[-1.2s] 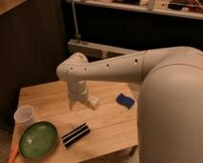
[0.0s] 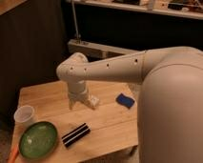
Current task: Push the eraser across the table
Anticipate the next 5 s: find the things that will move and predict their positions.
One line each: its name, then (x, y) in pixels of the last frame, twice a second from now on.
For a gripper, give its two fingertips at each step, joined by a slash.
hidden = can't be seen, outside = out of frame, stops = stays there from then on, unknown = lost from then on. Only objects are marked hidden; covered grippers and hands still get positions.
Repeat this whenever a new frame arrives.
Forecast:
robot's right gripper: (71, 107)/(91, 104) (71, 107)/(91, 104) (70, 107)/(90, 104) (63, 116)/(84, 109) (62, 116)/(83, 109) (61, 121)/(82, 114) (70, 145)/(89, 138) (76, 150)/(81, 148) (79, 145)/(80, 144) (81, 144)/(83, 143) (79, 140)/(80, 139)

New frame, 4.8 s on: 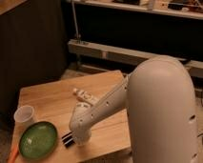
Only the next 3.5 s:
black eraser with white stripes: (76, 136) (74, 131) (73, 126) (71, 120) (68, 115) (64, 110) (60, 107) (59, 106)
robot's right gripper: (80, 142)/(81, 141) (77, 136)/(78, 135) (76, 130)/(77, 130) (75, 123)/(76, 122) (71, 117)/(73, 116) (68, 111)/(69, 111) (62, 109)/(64, 108) (62, 109)/(64, 108)

